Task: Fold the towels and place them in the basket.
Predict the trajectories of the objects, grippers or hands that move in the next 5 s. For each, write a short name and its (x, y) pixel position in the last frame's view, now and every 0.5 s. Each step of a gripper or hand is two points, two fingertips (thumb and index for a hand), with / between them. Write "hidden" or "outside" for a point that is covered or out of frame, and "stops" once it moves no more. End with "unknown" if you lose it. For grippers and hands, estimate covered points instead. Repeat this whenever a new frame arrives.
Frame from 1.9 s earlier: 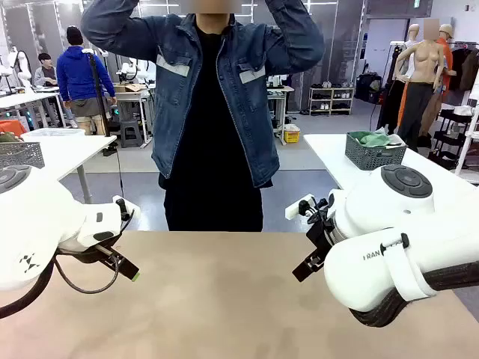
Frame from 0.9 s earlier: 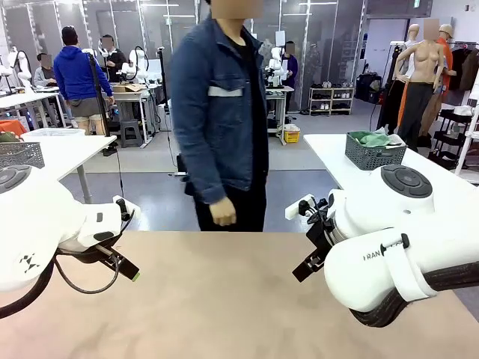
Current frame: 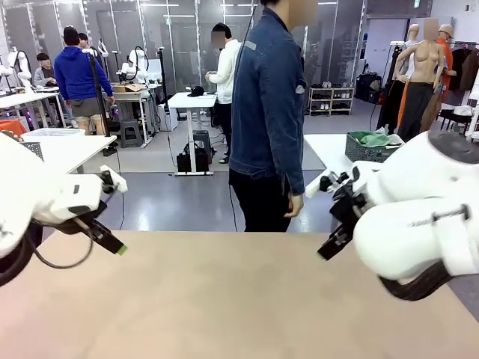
hand on the left: (292, 209)/(285, 216) (317, 207)/(310, 212) (307, 192)/(300, 196) (305, 186)/(297, 190) (311, 185)/(304, 189) (314, 192)/(306, 197) (316, 195)/(308, 200) (317, 199)/(310, 203) (321, 197)/(314, 201) (332, 172)/(323, 176) (356, 149)/(355, 157)
robot's left gripper: (123, 251)/(102, 231) (80, 217)/(70, 194) (21, 185)/(34, 158) (22, 182)/(42, 158) (25, 183)/(42, 160) (17, 172)/(35, 149) outside/(13, 93) outside outside outside outside
robot's right gripper: (343, 232)/(321, 255) (392, 194)/(381, 224) (429, 167)/(434, 202) (432, 167)/(450, 202) (431, 168)/(449, 202) (441, 157)/(460, 190) (475, 105)/outside outside outside outside outside

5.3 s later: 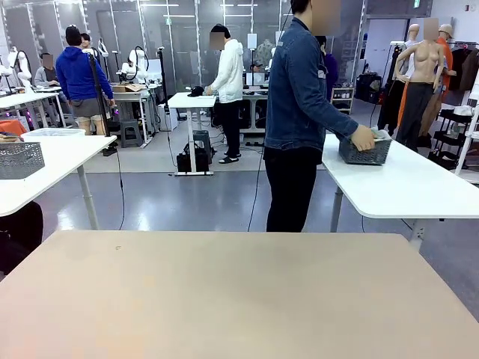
light blue towel: hidden hidden (347, 128) (346, 134) (346, 138) hidden (349, 138) (349, 138) (349, 138) (356, 123) (335, 124)
green towel: (364, 138) (356, 121) (364, 136) (364, 137) (364, 137) hidden hidden (364, 136) stops
cream towel: (378, 135) (364, 99) (367, 140) (364, 142) (363, 143) hidden (363, 143) stops
dark gray plastic basket: (364, 147) (376, 102) (376, 103) (376, 114) (379, 135) (401, 163) (430, 175) (438, 177) stops
hand on the left: (371, 135)/(373, 146) (385, 96)/(386, 103) (382, 100)/(384, 107) (383, 104)/(388, 110) (386, 123)/(391, 130) (377, 159)/(378, 168) (338, 183)/(334, 190) (299, 191)/(293, 197) (322, 183)/(315, 188) (337, 166)/(331, 173) (332, 143)/(333, 152)
hand on the right: outside outside outside outside (360, 114)/(368, 115) (381, 139)/(391, 141) (396, 150)/(408, 150) (371, 146)/(381, 142) (349, 137)/(360, 131) (353, 113)/(361, 108) (341, 107)/(350, 105)

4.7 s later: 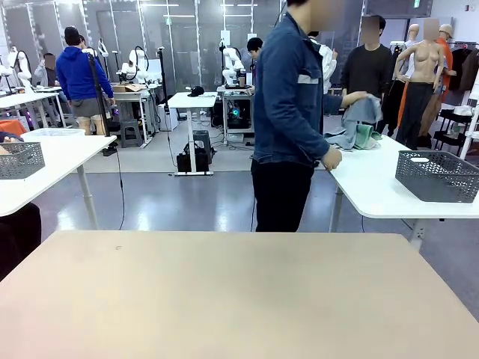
light blue towel: (361, 114) (317, 130) (252, 173) (226, 186) (219, 232) (211, 289) (209, 298) stops
hand on the left: (340, 156)/(335, 166) (327, 135)/(332, 142) (245, 133)/(247, 139) (190, 132)/(190, 142) (160, 142)/(153, 155) (162, 223)/(159, 237) (168, 228)/(162, 239) (194, 227)/(189, 234) (225, 227)/(220, 234) (269, 216)/(263, 222) (293, 208)/(286, 213)
hand on the right: (361, 99)/(368, 95) (328, 113)/(338, 111) (270, 148)/(268, 156) (264, 175)/(260, 185) (291, 160)/(288, 169) (273, 230)/(272, 242) (279, 230)/(286, 241) (304, 201)/(312, 207) (306, 178)/(312, 183) (328, 150)/(335, 153) outside
robot's left gripper: outside outside outside outside outside outside outside outside/(1, 85) (39, 122)/(69, 110) (68, 224)/(96, 202) (75, 262)/(97, 235)
robot's right gripper: outside outside outside outside outside outside outside outside (410, 107)/(437, 119) (344, 199)/(355, 224) (332, 247)/(336, 279)

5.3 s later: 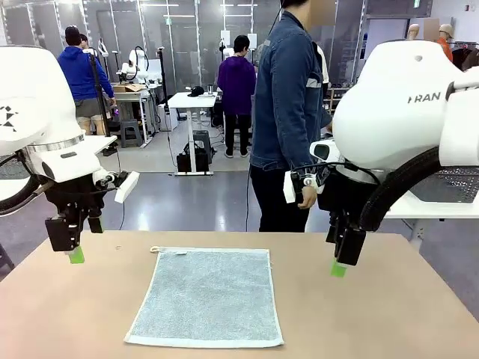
blue-gray towel: hidden hidden hidden hidden hidden (342, 136) (362, 141) (358, 152) (348, 160) stops
hand on the left: (308, 203)/(299, 207) outside outside outside outside (361, 145)/(359, 154) (367, 136)/(367, 145) (358, 141)/(357, 150) (356, 151)/(355, 159) (375, 152)/(376, 159) (371, 157)/(375, 162)
hand on the right: outside outside outside outside outside (342, 102)/(349, 100) (343, 112)/(349, 110) (342, 129)/(348, 128) (340, 142)/(347, 142) outside outside
robot's left gripper: (79, 261)/(99, 233) (80, 261)/(100, 234) (85, 266)/(106, 238) (97, 315)/(117, 279) (115, 335)/(131, 297) (124, 356)/(139, 318) (124, 356)/(139, 318) outside/(138, 322) outside/(137, 327) outside/(139, 330) (130, 358)/(141, 328)
robot's right gripper: (332, 245)/(334, 276) (330, 246)/(334, 277) (323, 252)/(327, 285) (294, 292)/(299, 333) (281, 318)/outside (276, 333)/outside (276, 335)/outside (275, 339)/outside (273, 335)/outside (277, 330)/outside (277, 330)/outside

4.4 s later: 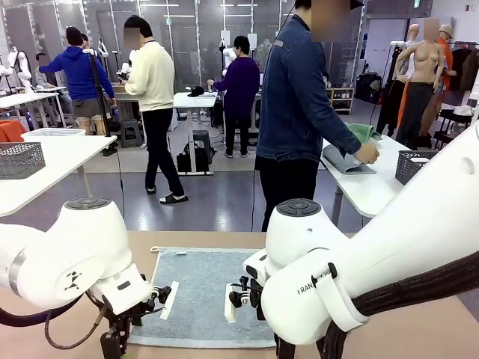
blue-gray towel: (350, 159) (348, 160) (347, 161) (347, 160) (347, 157) (346, 158) (344, 160) (344, 161) (344, 162) (357, 170) (365, 183)
hand on the left: (376, 151)/(376, 159) (372, 156)/(375, 162) (368, 160)/(374, 165) (361, 163)/(369, 168) (351, 164)/(357, 170) (348, 159)/(350, 167) (350, 151)/(347, 159) (352, 161)/(350, 169) (350, 162)/(347, 171) (362, 170)/(366, 177) (374, 180)/(378, 188)
hand on the right: outside outside outside outside (338, 135)/(344, 138) (340, 138)/(346, 140) (342, 142)/(349, 144) (344, 147)/(351, 147) (344, 147)/(351, 148) (344, 150)/(350, 153) outside
robot's left gripper: outside/(139, 328) outside/(141, 329) (129, 358)/(141, 328) (130, 357)/(140, 330) (132, 353)/(141, 329) (132, 353)/(141, 329) (135, 347)/(142, 329) (137, 341)/(140, 335) (137, 338)/(138, 337) stops
robot's right gripper: (276, 330)/outside (277, 330)/outside (277, 330)/outside (277, 332)/outside (277, 331)/outside (277, 331)/outside (276, 332)/outside (277, 336)/(277, 354) (277, 344)/(277, 345) (277, 341)/(277, 347) (276, 338)/(276, 345)

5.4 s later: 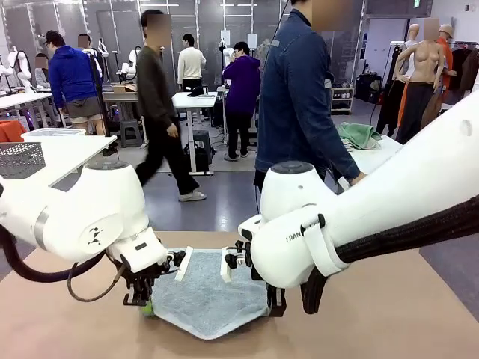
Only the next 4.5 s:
light blue towel: (210, 291) (210, 283) (210, 277) (210, 271) stops
green towel: (360, 135) (360, 135) (360, 135) (360, 135) hidden (349, 132) (341, 137) (334, 143) (336, 150) (339, 157)
hand on the left: (366, 180)/(370, 188) (335, 147)/(341, 153) (332, 141)/(335, 147) outside outside outside outside (347, 120)/(347, 129) outside outside
hand on the right: outside outside outside (329, 137)/(337, 133) (338, 130)/(347, 125) (347, 121)/(353, 117) (341, 114)/(347, 111) (332, 108)/(338, 105) outside outside
robot's left gripper: (148, 312)/(148, 311) (156, 279)/(157, 278) (160, 260)/(161, 259) (164, 248)/(164, 247) (159, 246)/(159, 246) (158, 248)/(158, 247) (160, 249)/(160, 246) (160, 248)/(161, 235) (160, 238)/(162, 224) (139, 223)/(143, 209)
robot's right gripper: (271, 312)/(271, 317) (267, 289)/(267, 294) (266, 264)/(266, 269) (265, 247)/(265, 251) (266, 244)/(266, 248) (267, 244)/(267, 248) (268, 242)/(268, 250) (267, 232)/(267, 251) (271, 216)/(270, 239) (295, 204)/(283, 224)

